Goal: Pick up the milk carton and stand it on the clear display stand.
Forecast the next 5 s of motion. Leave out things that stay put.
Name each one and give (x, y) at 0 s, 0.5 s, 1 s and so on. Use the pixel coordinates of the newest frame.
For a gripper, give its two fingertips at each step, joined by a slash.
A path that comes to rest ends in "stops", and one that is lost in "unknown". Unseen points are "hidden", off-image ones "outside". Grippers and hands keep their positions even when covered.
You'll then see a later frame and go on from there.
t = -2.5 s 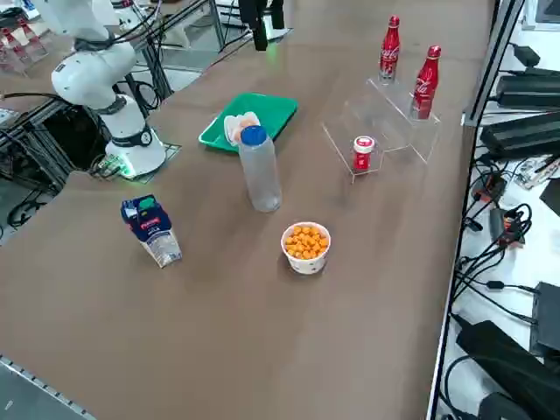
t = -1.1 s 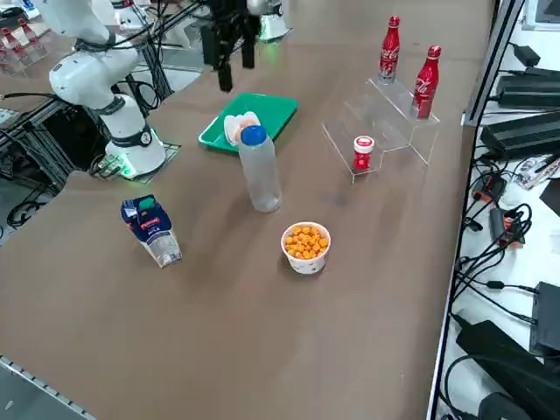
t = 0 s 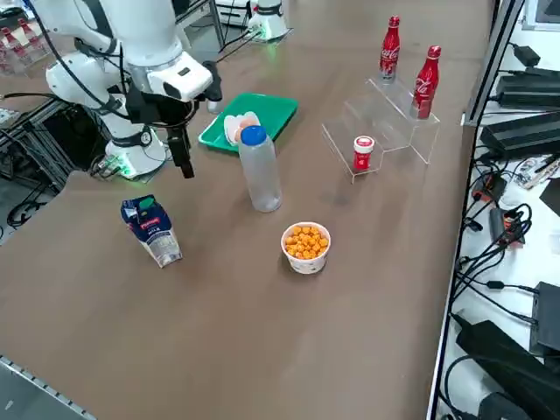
blue and white milk carton: (151, 231) (151, 231) (151, 231) (151, 231) (151, 231) (151, 231) (152, 231) (152, 232) (152, 232) (176, 207) (199, 182)
gripper: (189, 176)/(187, 148) (171, 184)/(164, 158) (160, 205)/(153, 178) (159, 212)/(150, 188) (151, 216)/(141, 192) (148, 218)/(136, 194) (149, 221)/(137, 198) (150, 227)/(139, 205) (150, 225)/(143, 212) (149, 219)/(142, 206) (169, 180)/(161, 167)

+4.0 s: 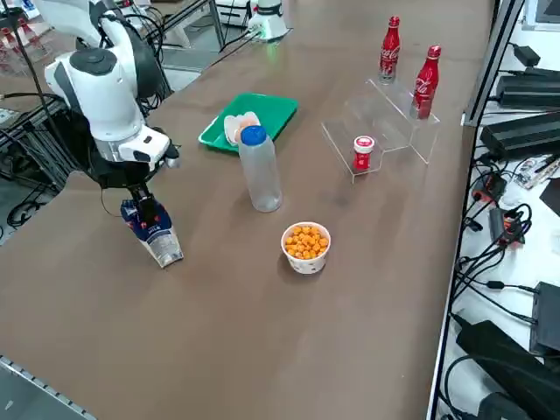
blue and white milk carton: (152, 232) (176, 207) (199, 182) (222, 157) (258, 132) (293, 108) (328, 84) (352, 85) (359, 89) (367, 93) (373, 94)
gripper: (150, 225)/(143, 212) (149, 219)/(142, 206) (169, 180)/(161, 167) (223, 140)/(216, 127) (287, 93)/(280, 81) (314, 73)/(306, 61) (331, 70)/(322, 60) (354, 72)/(345, 62) (364, 77)/(356, 67) (371, 83)/(363, 73) (377, 84)/(370, 73)

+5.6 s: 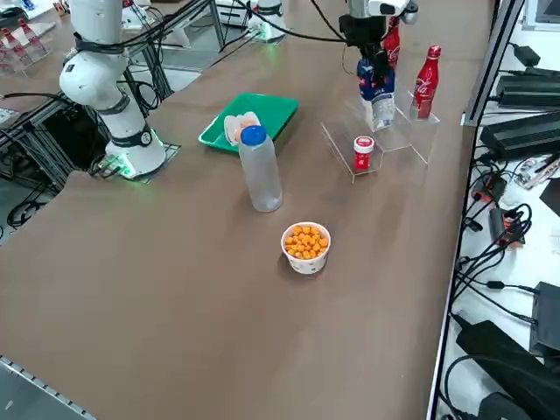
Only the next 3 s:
gripper: (381, 86)/(370, 69) (388, 75)/(378, 57) (386, 67)/(378, 49) (359, 52)/(358, 33) (302, 56)/(314, 35) (263, 56)/(281, 34) (239, 38)/(259, 16)

